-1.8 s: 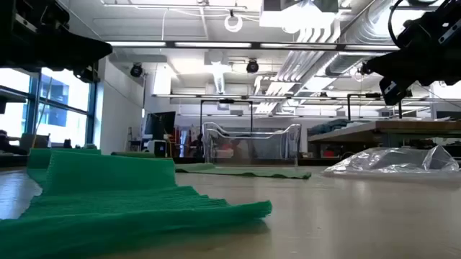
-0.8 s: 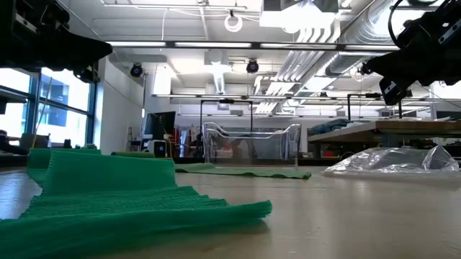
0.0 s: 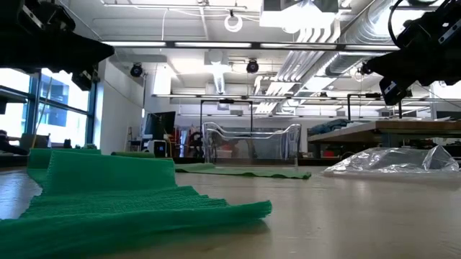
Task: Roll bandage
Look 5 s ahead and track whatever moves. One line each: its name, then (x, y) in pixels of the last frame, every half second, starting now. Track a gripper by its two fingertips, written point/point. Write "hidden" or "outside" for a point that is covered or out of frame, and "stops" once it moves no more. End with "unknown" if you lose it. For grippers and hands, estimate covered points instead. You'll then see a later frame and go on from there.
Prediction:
dark green bandage: (115, 199) (115, 199) (115, 199) (115, 199) (115, 199) (116, 199) (117, 199) (117, 199) (118, 198) (120, 194) (131, 181)
robot's left gripper: (116, 54)/(115, 54) (125, 105)/(125, 104) (45, 142)/(49, 140) outside (13, 164)/(17, 168) (61, 148)/(64, 152) (62, 151)/(68, 155) (76, 158)/(81, 163) (101, 148)/(103, 150) (113, 137)/(113, 137) (136, 86)/(136, 86)

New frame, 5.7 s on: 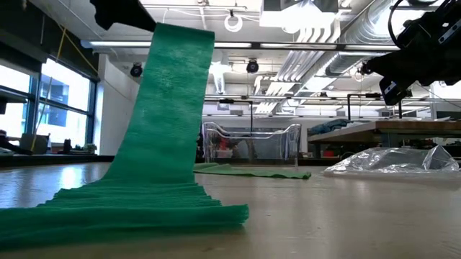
dark green bandage: (146, 163) (147, 161) (148, 159) (149, 158) (149, 158) (149, 156) (150, 154) (152, 150) (153, 144) (149, 137) (150, 137)
robot's left gripper: (161, 27)/(161, 27) (159, 31)/(159, 31) (162, 30)/(162, 30) (162, 31)/(162, 31) (162, 31)/(162, 31) (162, 29)/(162, 29) (168, 19)/(168, 19) (168, 18)/(168, 17) (152, 25)/(152, 21) outside outside
robot's right gripper: (368, 64)/(368, 65) (368, 63)/(368, 63) (352, 44)/(352, 44) (297, 28)/(296, 31) (234, 26)/(235, 35) (225, 32)/(225, 38) (216, 30)/(217, 35) (219, 9)/(220, 8) outside outside outside

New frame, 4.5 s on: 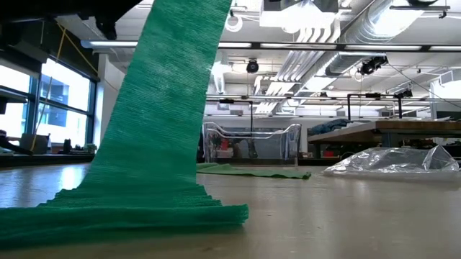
dark green bandage: (149, 137) (150, 137) (156, 136) (167, 136) (185, 138) (201, 140) (210, 140) (209, 139) (214, 140) (214, 141) (205, 154)
robot's left gripper: outside outside outside (214, 5)/(214, 5) outside outside outside outside outside outside outside

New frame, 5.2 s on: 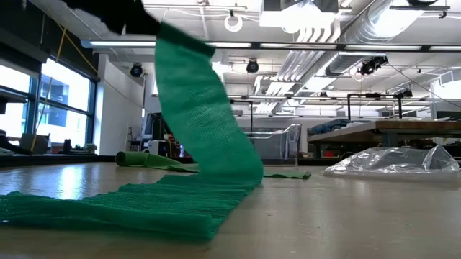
dark green bandage: (198, 162) (137, 146) (140, 147) (141, 147) (164, 154) (223, 96) (221, 76) (226, 52) (266, 15) (286, 38) (269, 77)
robot's left gripper: (171, 41)/(171, 41) (141, 75)/(141, 75) (139, 80)/(139, 80) (145, 84)/(146, 84) (143, 85)/(143, 85) (140, 108)/(141, 108) (145, 139)/(145, 139) (169, 103)/(169, 103) outside outside outside
robot's right gripper: outside (251, 37)/(238, 46) (222, 105)/(205, 110) (171, 180)/(157, 173) (218, 194)/(218, 193) outside outside outside outside (273, 54)/(273, 54) (285, 63)/(282, 66)

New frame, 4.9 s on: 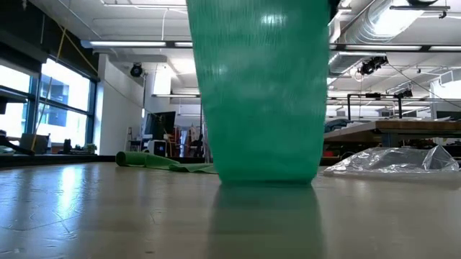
dark green bandage: (263, 76) (294, 83) (219, 89) (158, 95) (148, 101) (144, 109) (159, 123) (191, 63) (203, 36) (200, 43) (196, 51)
robot's left gripper: outside outside outside outside (136, 24)/(136, 24) (135, 25)/(135, 25) (133, 35)/(133, 35) (127, 59)/(127, 59) (123, 68)/(123, 68) (123, 74)/(123, 74) (142, 96)/(142, 96)
robot's right gripper: (279, 67)/(278, 70) (316, 6)/(304, 14) outside outside (194, 110)/(183, 112) (164, 184)/(156, 181) (217, 163)/(217, 163) outside outside outside outside

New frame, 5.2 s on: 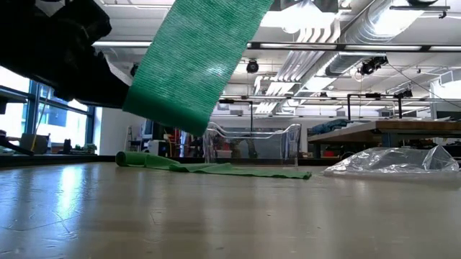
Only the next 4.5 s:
dark green bandage: (194, 54) (210, 16) (243, 17) (245, 31) (220, 73) (227, 77) (236, 73) (218, 79) (215, 82) (213, 76)
robot's left gripper: (147, 105)/(147, 105) (178, 9)/(178, 9) outside outside outside outside outside outside outside outside
robot's right gripper: outside outside outside (263, 70)/(263, 70) (279, 49)/(269, 56) outside outside outside outside outside

